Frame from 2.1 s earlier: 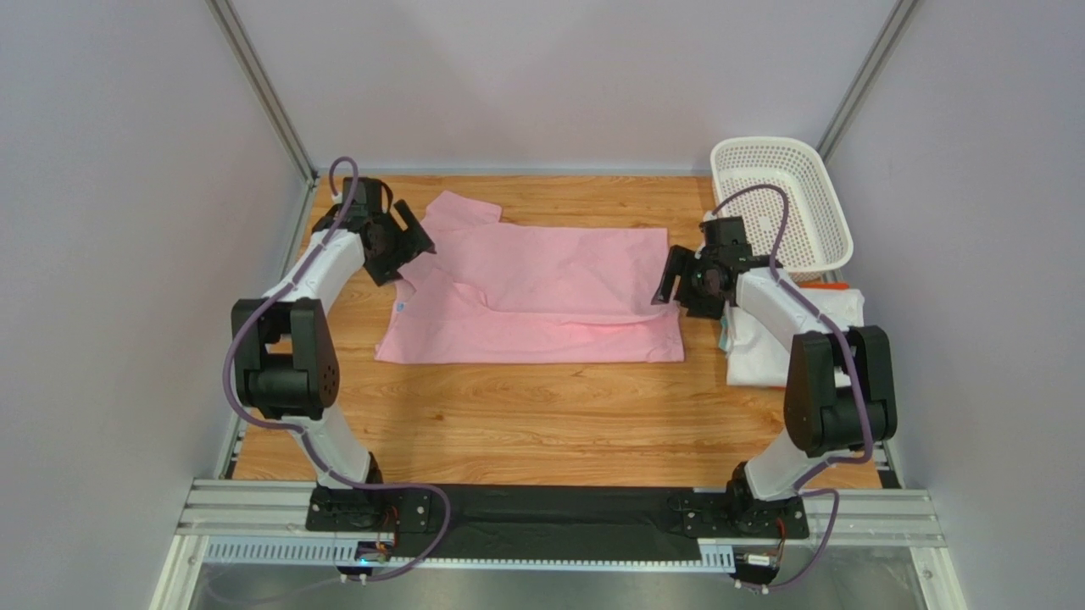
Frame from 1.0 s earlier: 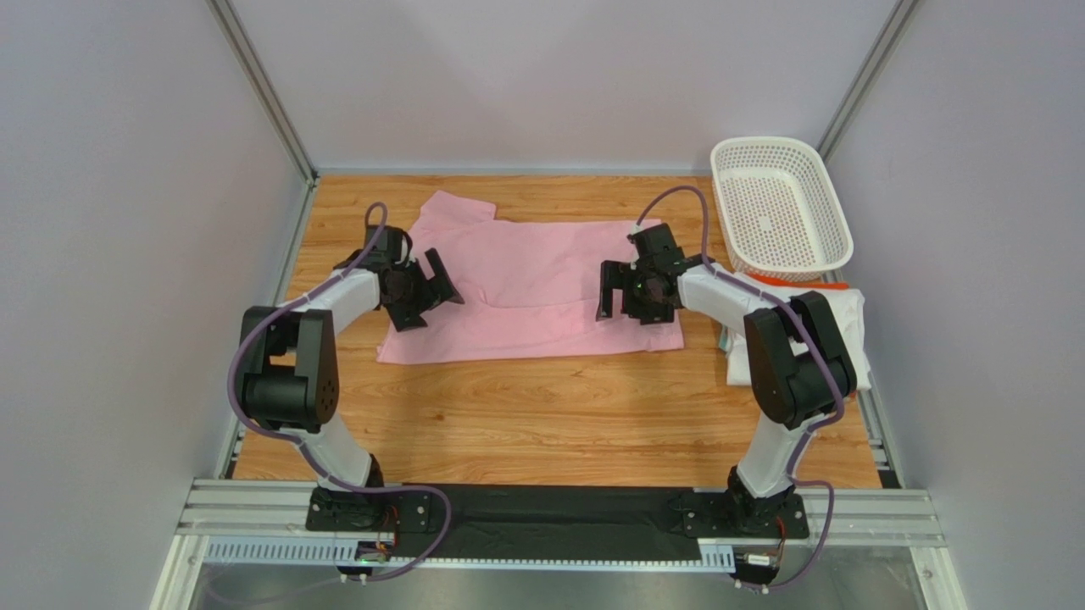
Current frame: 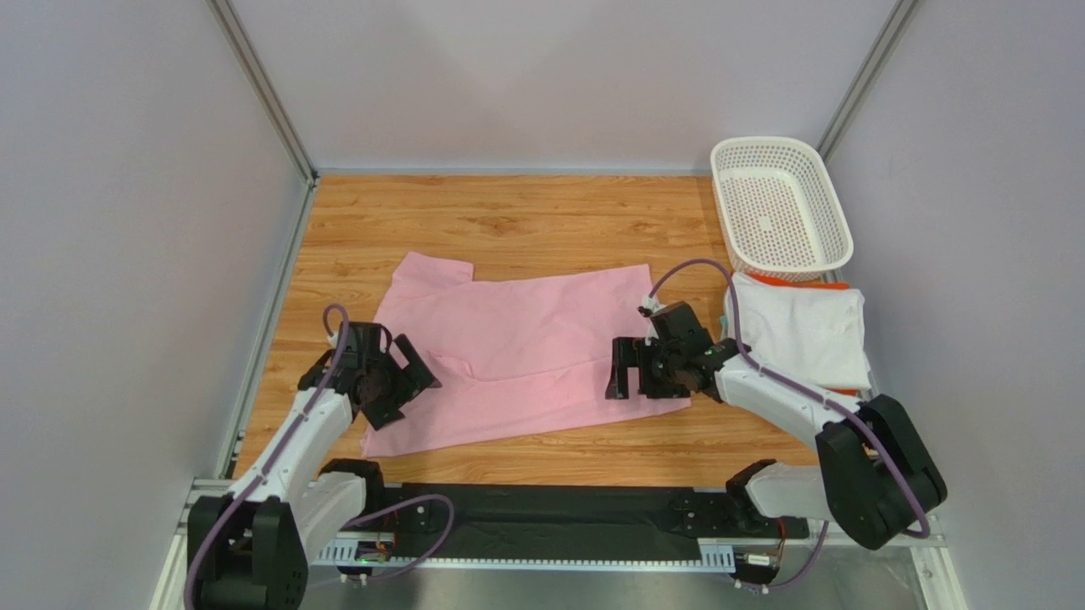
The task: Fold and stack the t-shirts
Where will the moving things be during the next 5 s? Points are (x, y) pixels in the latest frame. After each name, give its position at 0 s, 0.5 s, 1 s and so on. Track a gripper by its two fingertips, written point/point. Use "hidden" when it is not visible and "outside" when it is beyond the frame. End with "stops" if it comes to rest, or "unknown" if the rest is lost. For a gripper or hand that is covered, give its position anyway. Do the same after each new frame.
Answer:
pink t-shirt: (519, 354) (519, 369) stops
robot's left gripper: (403, 413)/(438, 384) (396, 429)/(430, 395) (375, 339)/(413, 309) (389, 259)/(430, 241) (399, 274)/(433, 264) (406, 270)/(425, 265) (421, 271)/(421, 271) (431, 253)/(431, 253) (437, 272)/(437, 272) (434, 275)/(434, 275) (427, 293)/(427, 293)
robot's right gripper: (607, 395)/(649, 394) (611, 423)/(654, 425) (636, 344)/(685, 350) (653, 342)/(705, 348) (651, 351)/(701, 356) (647, 356)/(696, 361) (649, 351)/(699, 357) (641, 275)/(681, 286) (642, 284)/(665, 289) (656, 291)/(656, 291) (659, 296)/(659, 296)

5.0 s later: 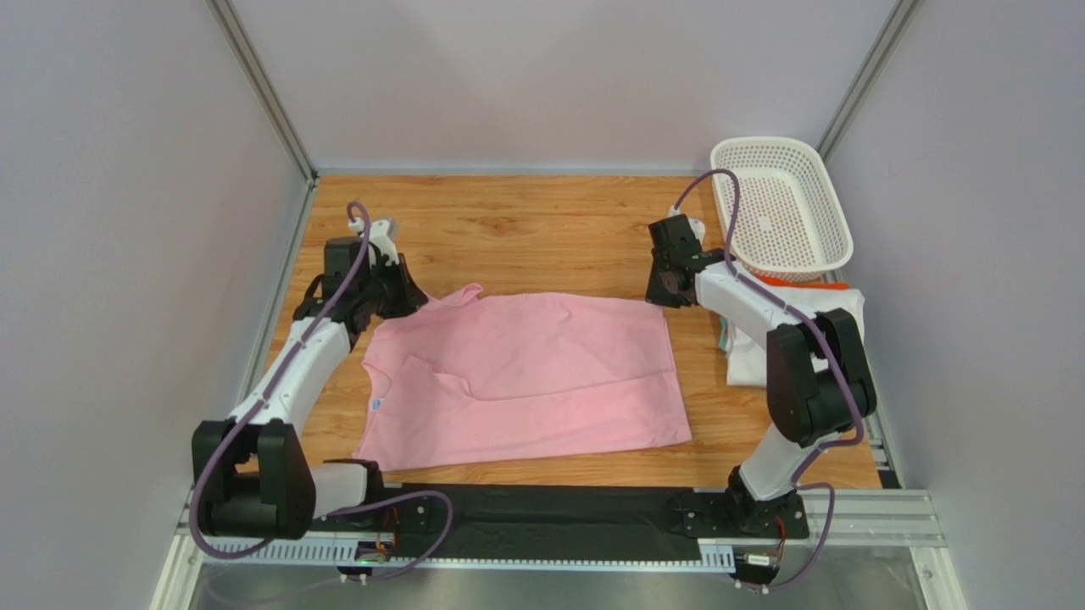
pink t-shirt: (522, 376) (526, 386) (527, 398) (527, 401) (529, 402) (529, 402) (529, 402) (527, 399) (522, 390) (526, 379) (536, 364)
robot's left gripper: (426, 298)/(426, 298) (406, 325)/(406, 325) (388, 342)/(388, 342) (389, 363)/(389, 363) (394, 389)/(397, 387) (380, 399)/(408, 370) (407, 386)/(436, 358) (415, 392)/(445, 364) (417, 353)/(449, 326) (467, 291)/(502, 272) (521, 257)/(554, 241)
robot's right gripper: (660, 299)/(660, 299) (670, 311)/(670, 311) (677, 326)/(677, 326) (680, 340)/(680, 340) (681, 361)/(683, 362) (659, 353)/(706, 362) (606, 353)/(649, 352) (596, 362)/(637, 362) (609, 384)/(649, 386) (589, 452)/(624, 445) (551, 506)/(586, 483)

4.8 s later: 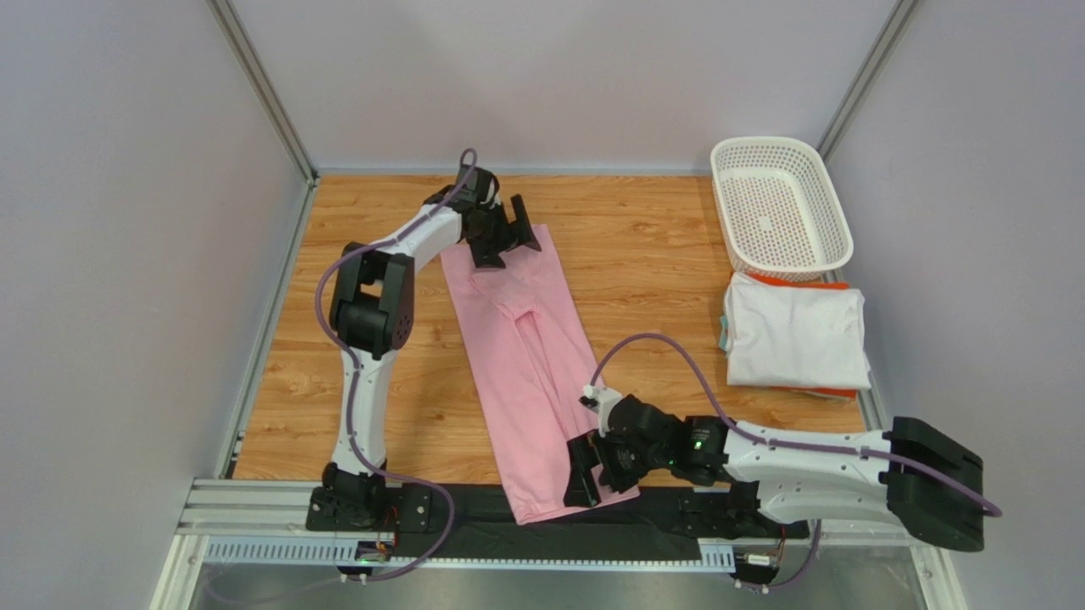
pink t-shirt: (534, 371) (541, 348) (541, 347) (541, 347) (541, 347) (541, 347) (541, 349) (540, 348) (537, 325) (536, 305) (536, 299)
robot's left gripper: (506, 264)/(540, 248) (534, 241)/(566, 226) (519, 206)/(557, 198) (477, 426)/(521, 434) (470, 467)/(505, 468) (489, 475)/(499, 475) (496, 478)/(496, 478) (499, 473)/(499, 473) (500, 409)/(500, 409) (490, 344)/(490, 344) (489, 311)/(489, 311)
robot's right gripper: (565, 502)/(598, 483) (532, 476)/(570, 451) (568, 405)/(612, 391) (599, 439)/(642, 425) (594, 468)/(633, 455) (592, 478)/(625, 470) (602, 478)/(607, 476) (602, 462)/(602, 462) (589, 386)/(589, 386) (583, 321)/(583, 321) (577, 292)/(577, 292)

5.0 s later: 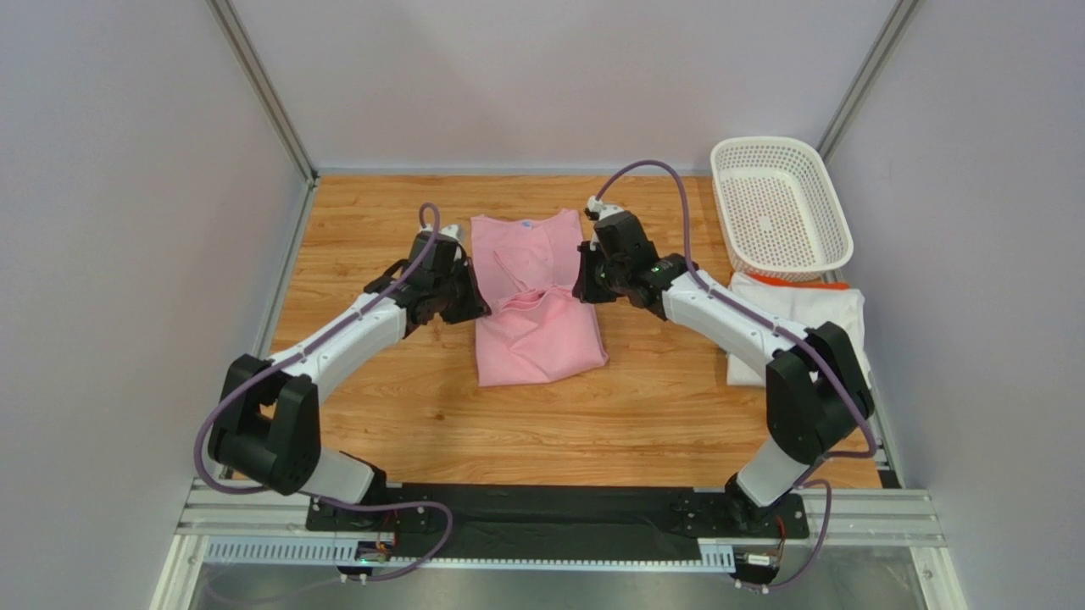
robot's left gripper: (489, 311)/(489, 311) (491, 313)/(491, 313) (475, 301)/(513, 290) (490, 323)/(526, 312) (497, 307)/(534, 296) (493, 301)/(530, 289) (470, 287)/(510, 278) (461, 387)/(501, 377) (483, 382)/(498, 378) (494, 378)/(494, 378) (485, 390)/(485, 390)
robot's right gripper: (577, 291)/(577, 291) (576, 288)/(576, 288) (558, 283)/(597, 281) (545, 335)/(580, 330) (546, 354)/(581, 352) (552, 360)/(588, 359) (572, 334)/(611, 329) (601, 361)/(644, 365) (598, 366)/(640, 375) (603, 358)/(623, 363) (601, 371)/(601, 371)

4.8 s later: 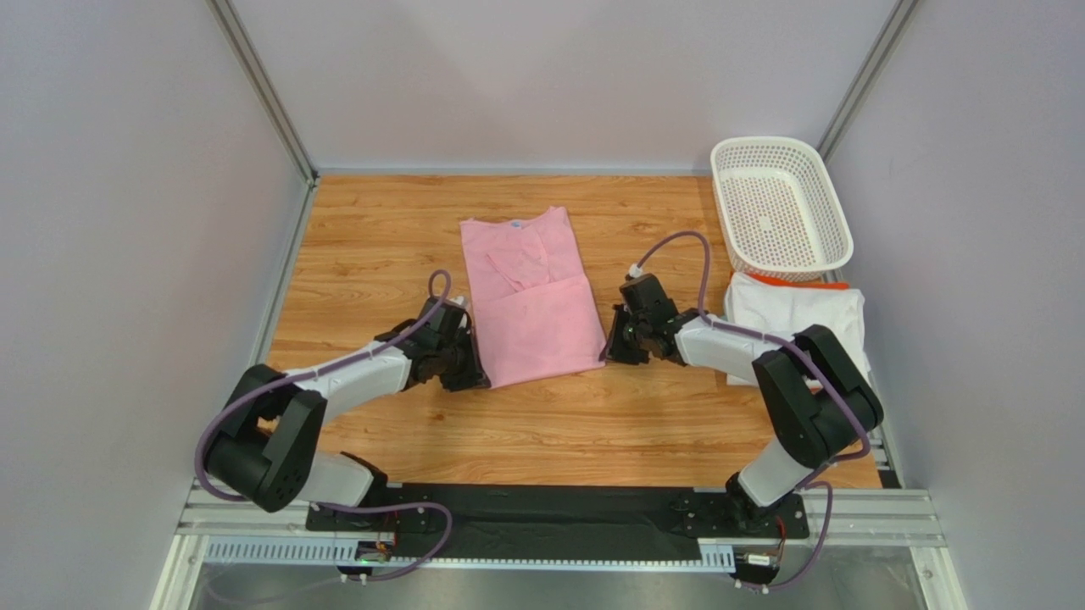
pink t-shirt: (531, 298) (542, 355) (548, 398) (545, 401) (546, 384) (548, 366) (549, 365) (548, 362) (548, 361) (548, 361) (555, 356)
robot's left gripper: (489, 383)/(489, 383) (479, 415)/(479, 415) (468, 421)/(468, 421) (462, 405)/(462, 405) (468, 368)/(468, 368) (476, 335)/(476, 335) (492, 319)/(492, 319) (494, 315)/(494, 315) (470, 309)/(513, 300) (496, 325)/(534, 318) (505, 323)/(543, 315)
robot's right gripper: (603, 356)/(603, 356) (603, 407)/(603, 407) (611, 448)/(611, 448) (612, 438)/(612, 438) (614, 394)/(614, 394) (616, 358)/(616, 358) (619, 348)/(619, 348) (614, 341)/(614, 341) (587, 317)/(627, 329) (560, 343)/(598, 348) (567, 325)/(607, 332)

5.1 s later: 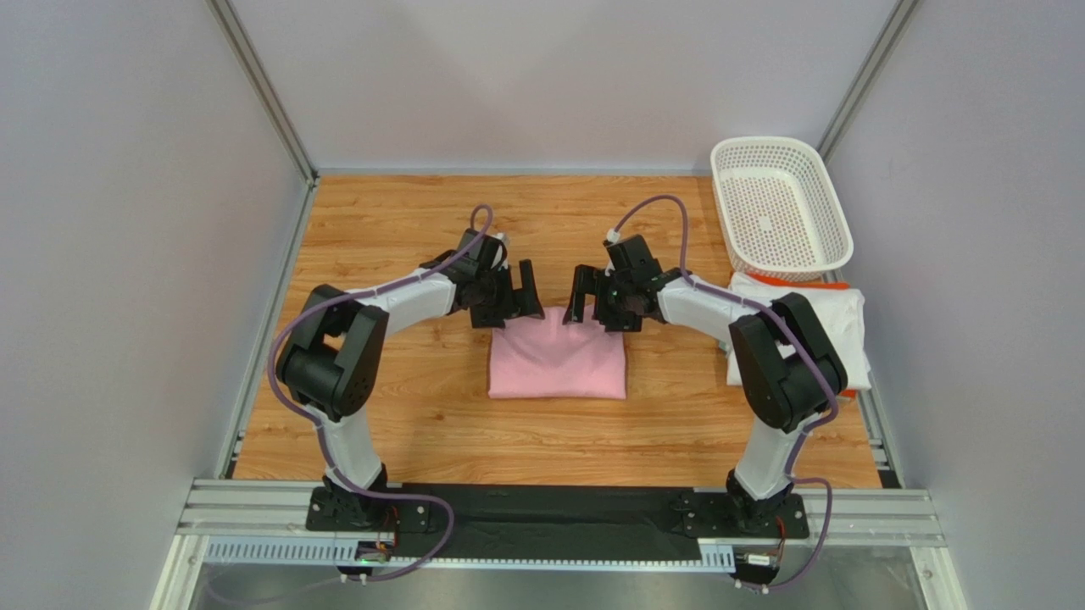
pink t-shirt: (558, 354) (559, 347) (559, 347) (559, 347) (556, 346) (570, 350) (647, 347) (719, 334) (747, 312) (767, 310) (780, 319)
robot's left gripper: (505, 323)/(543, 315) (493, 310)/(533, 302) (415, 345)/(459, 333) (397, 367)/(440, 349) stops
robot's right gripper: (567, 320)/(607, 327) (582, 310)/(625, 313) (630, 319)/(676, 324) (605, 343)/(642, 346) (593, 347)/(618, 348) (604, 349)/(604, 349) (691, 336)/(691, 336) (755, 312)/(756, 312) (775, 283)/(775, 283) (817, 284)/(817, 284) (859, 318)/(859, 318)

